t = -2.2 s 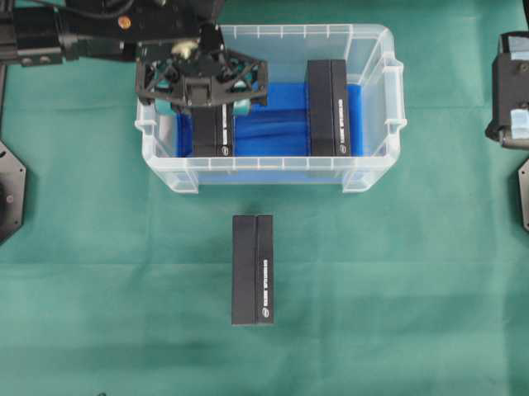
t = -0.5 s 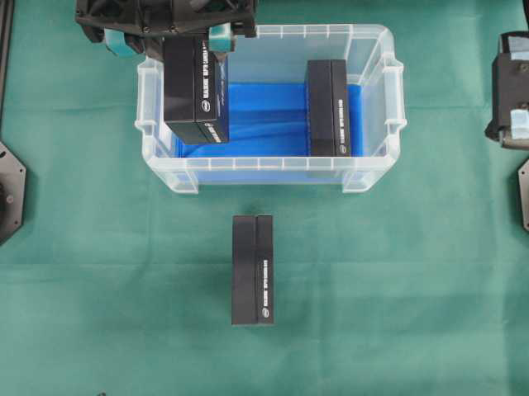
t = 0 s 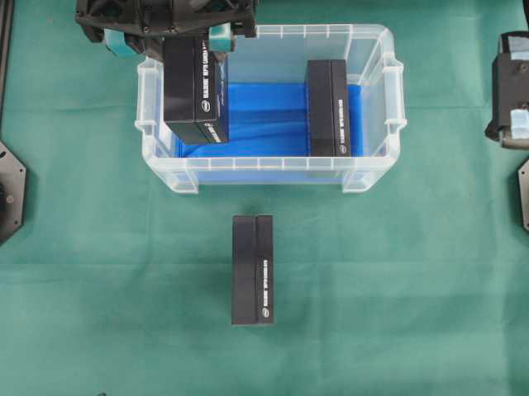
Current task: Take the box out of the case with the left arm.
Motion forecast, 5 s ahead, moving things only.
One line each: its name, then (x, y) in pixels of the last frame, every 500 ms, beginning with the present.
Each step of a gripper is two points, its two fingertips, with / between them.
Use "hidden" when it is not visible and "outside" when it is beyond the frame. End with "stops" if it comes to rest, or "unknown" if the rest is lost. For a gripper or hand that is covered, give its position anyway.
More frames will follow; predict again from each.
black camera box: (196, 82) (196, 82) (196, 82) (195, 124) (189, 208) (185, 239) (184, 252) (183, 261) (186, 264) stops
robot's left gripper: (169, 45)/(215, 43) (170, 45)/(215, 43) (170, 44)/(215, 43) (168, 77)/(214, 77) (163, 187)/(211, 188) (154, 232)/(202, 231) (165, 247)/(207, 246) (165, 252)/(202, 252) (167, 256)/(202, 255) (169, 258)/(205, 258) (163, 259)/(219, 259)

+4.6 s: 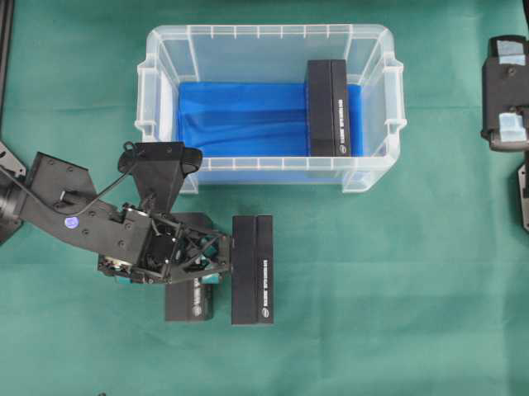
robot's left gripper: (162, 258)/(212, 258) (164, 258)/(220, 259) (161, 255)/(219, 253) (126, 234)/(192, 233) (112, 233)/(178, 233) (30, 216)/(95, 217) (16, 186)/(81, 189) (21, 117)/(86, 118) (18, 95)/(83, 95) (20, 95)/(85, 95) (35, 91)/(100, 91)

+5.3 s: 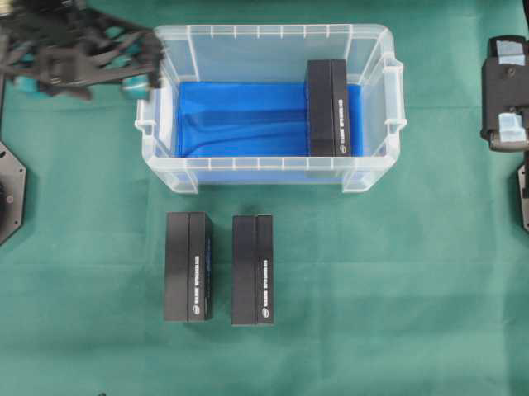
robot's left gripper: (82, 84)/(148, 86) (195, 79)/(261, 83) (273, 86)/(339, 91) (308, 93)/(370, 99) (310, 91)/(371, 96) (309, 90)/(370, 94) (309, 89)/(370, 93) (308, 89)/(370, 93) (306, 90)/(368, 94) (305, 89)/(366, 94) (302, 98)/(360, 101)

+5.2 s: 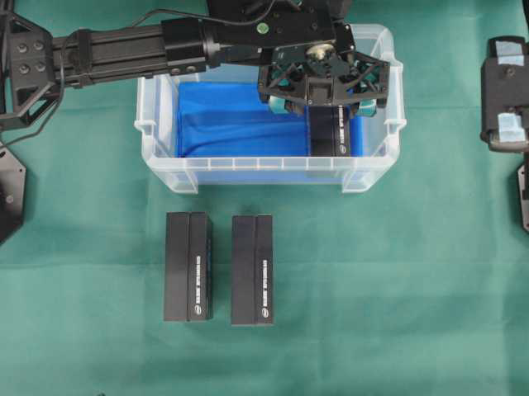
black camera box: (328, 112) (327, 115) (325, 117) (323, 117) (325, 113) (328, 102) (329, 95) stops
robot's left gripper: (302, 99)/(358, 102) (298, 103)/(353, 104) (308, 105)/(344, 106) (309, 105)/(344, 106) (309, 104)/(344, 104) (312, 78)/(353, 77) (307, 64)/(352, 64) stops

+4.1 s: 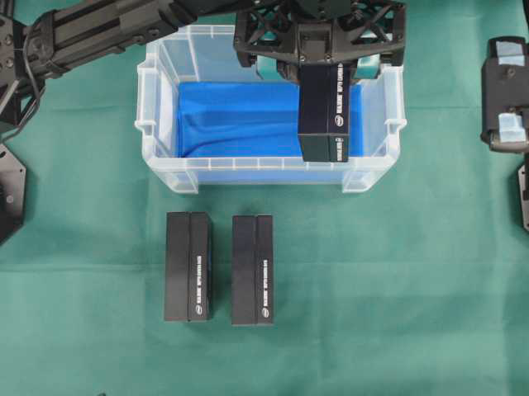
black camera box: (324, 96) (324, 96) (325, 96) (325, 96) (325, 96) (328, 104) (332, 165) (334, 236) (333, 255) (333, 262) (321, 262)
robot's left gripper: (305, 67)/(350, 67) (306, 67)/(351, 67) (306, 67)/(351, 67) (306, 67)/(351, 67) (306, 66)/(351, 65) (307, 70)/(353, 69) (316, 140)/(363, 140) (309, 239)/(357, 238) (306, 244)/(353, 242) (314, 254)/(355, 253) (307, 253)/(344, 253)

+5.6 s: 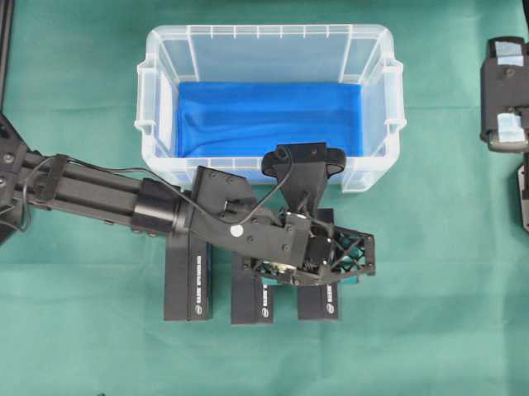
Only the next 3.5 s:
robot's left gripper: (304, 257)/(340, 257) (305, 258)/(342, 258) (294, 260)/(350, 260) (287, 251)/(346, 249) (291, 236)/(359, 236) (257, 232)/(324, 234) (142, 224)/(208, 227) (54, 215)/(114, 217)

